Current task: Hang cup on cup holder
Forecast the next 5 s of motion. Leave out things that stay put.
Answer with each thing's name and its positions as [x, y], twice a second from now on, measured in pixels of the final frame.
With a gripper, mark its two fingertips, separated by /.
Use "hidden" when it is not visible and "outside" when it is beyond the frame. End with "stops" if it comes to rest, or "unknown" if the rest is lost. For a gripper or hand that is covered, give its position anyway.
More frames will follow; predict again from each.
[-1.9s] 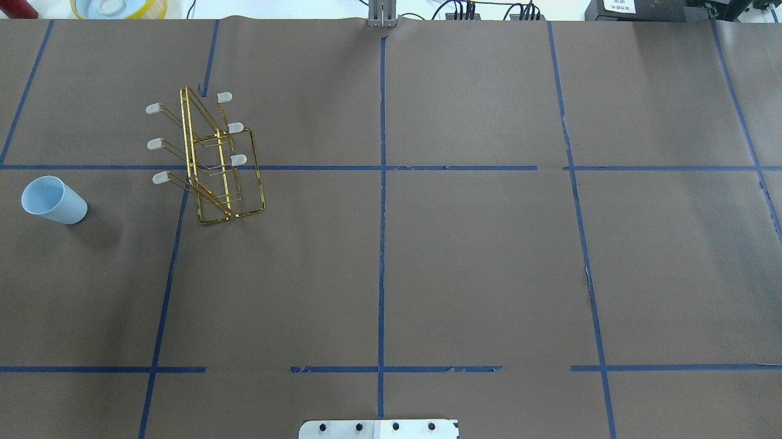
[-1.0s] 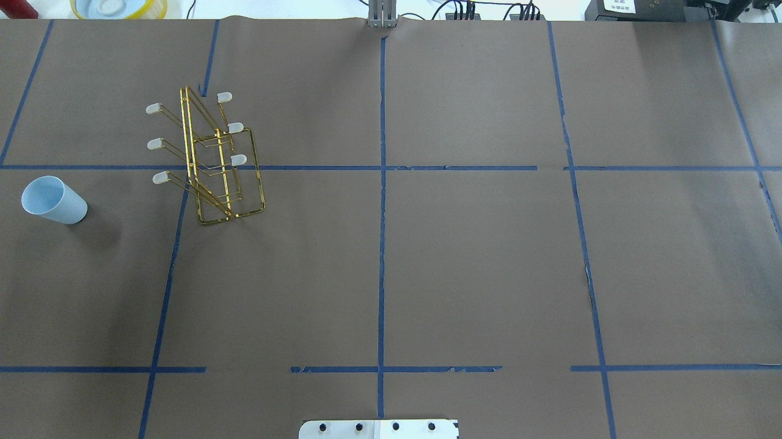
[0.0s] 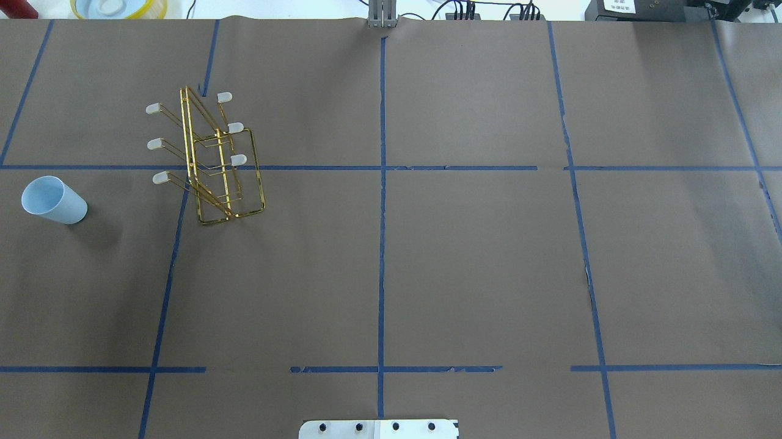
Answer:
robot's left gripper: outside outside outside outside outside outside/[17, 134] outside/[20, 153] outside/[39, 173] outside/[35, 189] [7, 216]/[55, 212] [27, 221]/[74, 218]

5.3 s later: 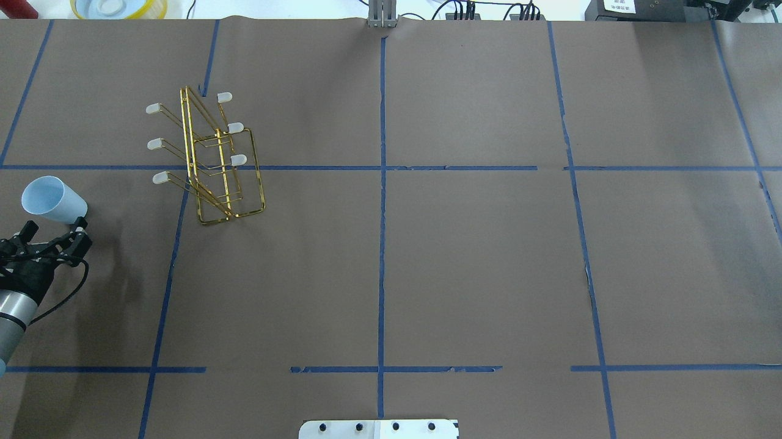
light blue cup: [54, 200] [54, 200] [54, 200] [54, 199] [55, 196] [55, 193] [58, 179] [62, 159] [56, 140] [40, 122] [21, 113]
robot's left gripper: [35, 222]/[82, 220] [31, 222]/[78, 219] [36, 215]/[83, 211] [42, 202]/[88, 198] [47, 199]/[92, 195] [50, 194]/[87, 190] [58, 182]/[90, 178] [60, 158]/[99, 165] [41, 129]/[85, 147] [19, 102]/[61, 131] outside/[21, 113]

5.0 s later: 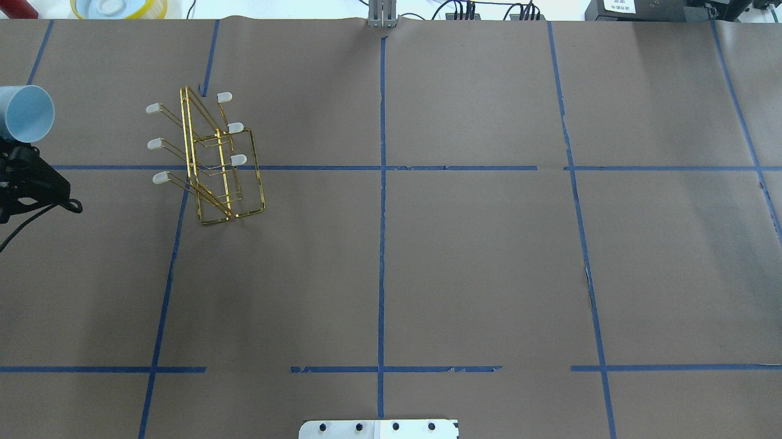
light blue cup: [21, 113] [17, 113] [31, 122] [71, 142] [96, 151] [115, 156] [129, 161] [142, 166] [153, 172] [161, 180] [168, 187]
robot's left gripper: outside/[21, 113] outside [32, 91]/[25, 114] [72, 116]/[58, 134] [99, 128]/[84, 143] [120, 133]/[103, 148] [133, 140]/[116, 154] [148, 145]/[130, 158] [158, 150]/[140, 163] [162, 153]/[143, 166] [166, 155]/[142, 172]

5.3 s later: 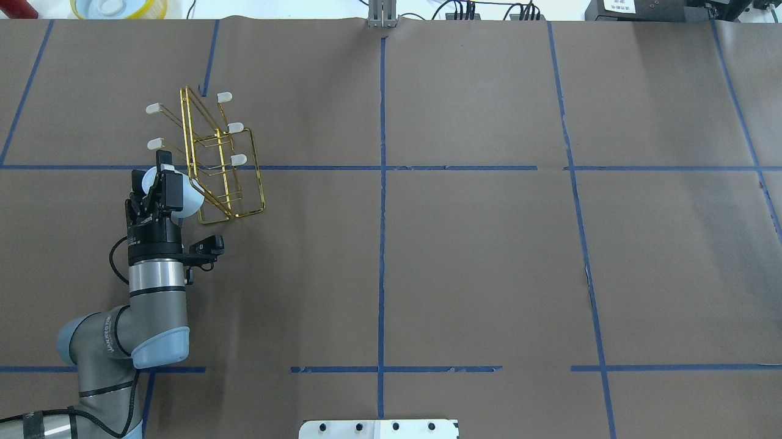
robot's left gripper: [163, 152]/[140, 170] [113, 143]/[98, 163] [44, 133]/[57, 159] [39, 134]/[84, 166] [81, 136]/[133, 174] [93, 125]/[140, 167] [70, 118]/[111, 161] [15, 118]/[54, 158] outside outside outside

